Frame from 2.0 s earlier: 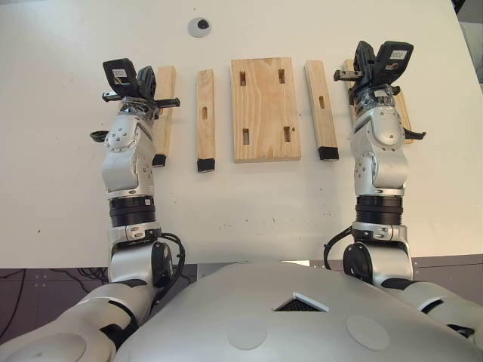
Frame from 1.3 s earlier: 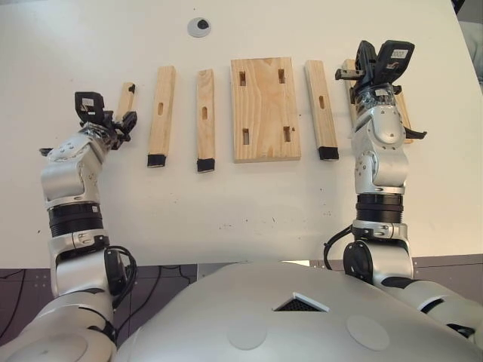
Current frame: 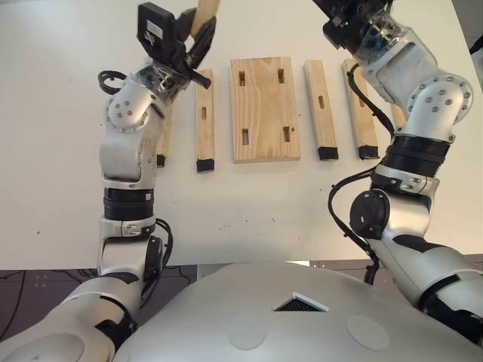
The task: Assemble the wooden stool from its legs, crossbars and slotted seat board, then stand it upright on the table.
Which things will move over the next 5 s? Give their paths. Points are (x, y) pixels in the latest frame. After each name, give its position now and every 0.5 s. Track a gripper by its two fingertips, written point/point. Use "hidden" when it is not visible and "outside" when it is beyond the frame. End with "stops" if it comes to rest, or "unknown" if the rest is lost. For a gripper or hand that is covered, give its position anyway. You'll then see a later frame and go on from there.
short wooden crossbar with black tape: (209, 3) (261, 18) (254, 12) (272, 26) (306, 26) (371, 30) (360, 54) (349, 78) (347, 84) (344, 91) (339, 86)
left gripper: (195, 9)/(215, 17) (242, 28)/(259, 43) (236, 22)/(254, 37) (252, 37)/(267, 52) (253, 49)/(268, 65) (253, 72)/(267, 89) (245, 67)/(260, 83) (237, 62)/(253, 78) (235, 65)/(251, 80) (234, 68)/(249, 82) (231, 66)/(248, 81)
right gripper: (300, 0)/(325, 0) (280, 0)/(308, 0) (287, 0)/(314, 0) (289, 0)/(310, 0) (327, 0)/(340, 0) (398, 5)/(408, 5) (384, 28)/(395, 28) (371, 51)/(381, 51) (361, 62)/(374, 62) (351, 73)/(366, 73) (340, 68)/(358, 66)

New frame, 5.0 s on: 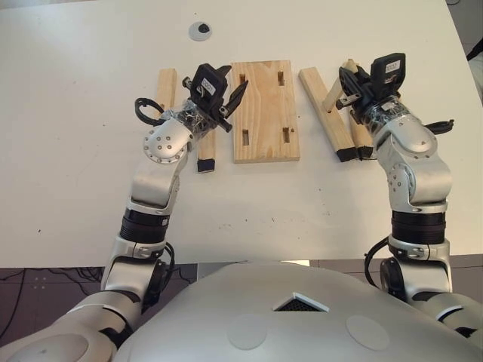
short wooden crossbar with black tape: (339, 86) (339, 86) (343, 85) (345, 83) (348, 81) (320, 6) (308, 3) (323, 11) (324, 17) (319, 18) (302, 11)
slotted wooden leg with black tip: (328, 114) (328, 114) (327, 113) (328, 111) (329, 109) (291, 41) (278, 41) (279, 50) (273, 57) (266, 59) (262, 51)
left gripper: (231, 66)/(248, 81) (229, 66)/(246, 79) (226, 65)/(242, 78) (225, 64)/(242, 78) (225, 63)/(241, 77) (198, 8)/(217, 9) (228, 12)/(247, 22) (234, 16)/(253, 29) (227, 21)/(257, 38) (223, 20)/(254, 33) (218, 11)/(240, 12)
right gripper: (340, 68)/(358, 66) (340, 69)/(358, 67) (325, 118)/(341, 114) (325, 121)/(344, 115) (325, 124)/(346, 117) (289, 69)/(312, 51) (288, 75)/(306, 48) (292, 92)/(308, 60) (293, 103)/(306, 70) (292, 110)/(304, 75) (290, 111)/(300, 72)

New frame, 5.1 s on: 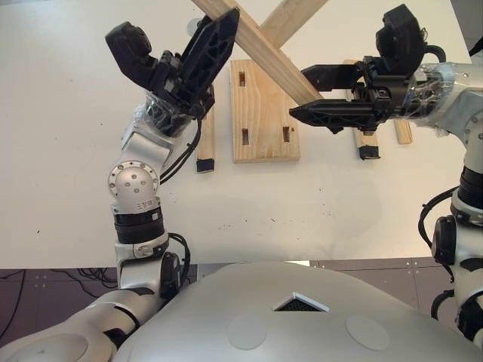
short wooden crossbar with black tape: (298, 9) (225, 0) (253, 42) (255, 57) (262, 77) (265, 96) (267, 114) (267, 117) (267, 109) (270, 106) (272, 103)
slotted wooden leg with black tip: (261, 50) (205, 35) (202, 55) (205, 68) (206, 79) (214, 87) (224, 95) (227, 94) (227, 85) (230, 83) (233, 80)
slotted wooden seat board: (265, 109) (265, 109) (265, 109) (265, 109) (265, 109) (265, 109) (266, 109) (264, 105) (261, 98) (262, 95) (263, 94)
left gripper: (217, 9)/(238, 8) (151, 0)/(174, 0) (189, 32)/(208, 46) (192, 46)/(212, 60) (193, 63)/(215, 84) (204, 72)/(223, 98) (217, 79)/(234, 108) (221, 79)/(238, 107) (221, 72)/(239, 98) (225, 70)/(242, 95) (228, 67)/(246, 92)
right gripper: (289, 112)/(300, 72) (298, 86)/(308, 55) (289, 125)/(300, 93) (292, 128)/(303, 97) (293, 132)/(303, 103) (293, 134)/(304, 106) (293, 135)/(305, 107) (285, 135)/(298, 105) (270, 129)/(287, 97) (262, 119)/(281, 88) (252, 108)/(266, 83)

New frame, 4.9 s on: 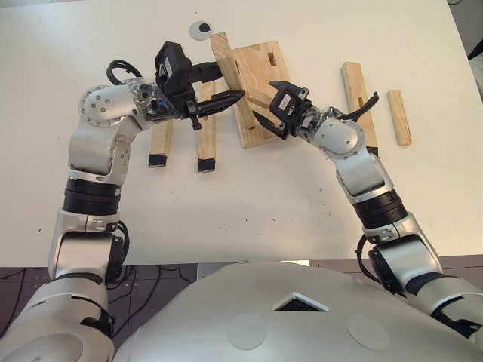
short wooden crossbar with black tape: (272, 104) (274, 100) (283, 55) (293, 11) (262, 29) (245, 48) (280, 67) (308, 83) (307, 85) (305, 87) (289, 87)
slotted wooden leg with black tip: (232, 81) (235, 78) (219, 79) (203, 79) (201, 77) (202, 76) (211, 82) (217, 87) (212, 87) (207, 87) (207, 87)
slotted wooden seat board: (263, 94) (263, 92) (261, 91) (258, 90) (261, 95) (264, 100) (264, 103) (263, 105) (261, 108) stops
left gripper: (228, 67)/(245, 93) (230, 65)/(248, 90) (212, 67)/(230, 90) (193, 69)/(211, 90) (191, 68)/(208, 87) (192, 69)/(208, 87) (207, 78)/(223, 105) (218, 85)/(234, 119) (214, 84)/(232, 115) (211, 83)/(229, 112) (211, 89)/(229, 122)
right gripper: (253, 112)/(269, 83) (250, 91)/(254, 82) (289, 46)/(296, 41) (328, 0)/(338, 0) (282, 1)/(292, 2) (252, 7)/(263, 8) (289, 32)/(299, 33) (319, 53)/(328, 54) (321, 56)/(330, 57) (323, 60)/(332, 60) (302, 56)/(312, 58)

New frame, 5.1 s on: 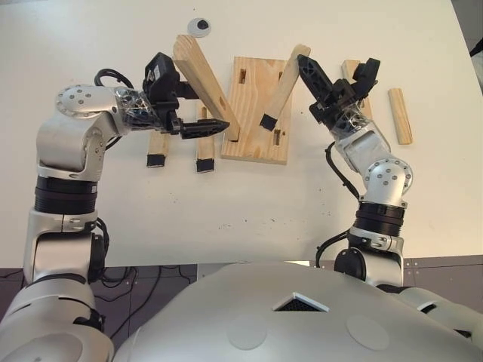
short wooden crossbar with black tape: (285, 87) (303, 15) (289, 10) (274, 5) (259, 2) (256, 10) (273, 31) (269, 46) (272, 52) (275, 68) (261, 91)
left gripper: (211, 90)/(229, 124) (113, 0)/(124, 5) (165, 5)/(179, 13) (218, 9)/(233, 21) (241, 9)/(257, 25) (224, 20)/(236, 43) (231, 40)/(239, 64) (235, 45)/(241, 69) (233, 46)/(238, 70) outside (183, 13)/(195, 27)
right gripper: (298, 55)/(308, 57) (336, 0)/(347, 0) (329, 0)/(343, 0) (321, 0)/(338, 0) (312, 0)/(336, 0) (309, 17)/(325, 1) (300, 43)/(307, 7) (283, 46)/(285, 21) (284, 51)/(289, 34) (287, 67)/(296, 53) (274, 91)/(285, 79)

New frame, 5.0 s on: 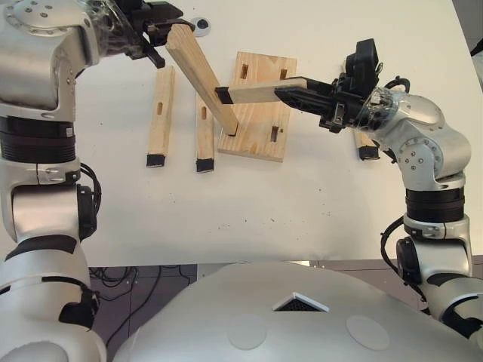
short wooden crossbar with black tape: (261, 91) (258, 95) (254, 96) (265, 78) (277, 61) (288, 43) (277, 96) (268, 96) (272, 51) (269, 58) (264, 75)
slotted wooden leg with black tip: (202, 80) (198, 79) (195, 77) (196, 74) (196, 70) (196, 67) (169, 80) (161, 113) (180, 120) (181, 118) (185, 110)
slotted wooden seat board: (259, 106) (257, 107) (254, 106) (246, 99) (238, 91) (230, 84) (214, 94) (212, 116) (227, 120) (228, 119) (235, 115)
slotted wooden leg with black tip: (205, 120) (205, 120) (203, 120) (199, 121) (195, 122) (192, 123) (181, 129) (171, 139) stops
slotted wooden leg with black tip: (162, 116) (162, 116) (162, 116) (162, 116) (162, 116) (162, 116) (155, 119) (147, 122) stops
left gripper: (183, 13)/(195, 27) (205, 105)/(211, 117) (211, 117)/(216, 127) (210, 109)/(214, 119) (209, 101)/(212, 111) (208, 94)/(211, 103) (197, 90)/(203, 99) (200, 104)/(205, 116) (193, 83)/(201, 94) (191, 100)/(195, 105) (204, 92)/(207, 97)
right gripper: (274, 91)/(285, 79) (270, 95)/(279, 84) (266, 98)/(273, 86) (274, 80)/(283, 70) (283, 62)/(293, 54) (292, 44)/(303, 38) (283, 101)/(292, 92) (275, 97)/(286, 87) (281, 54)/(293, 43) (277, 60)/(289, 50) (276, 76)/(287, 64)

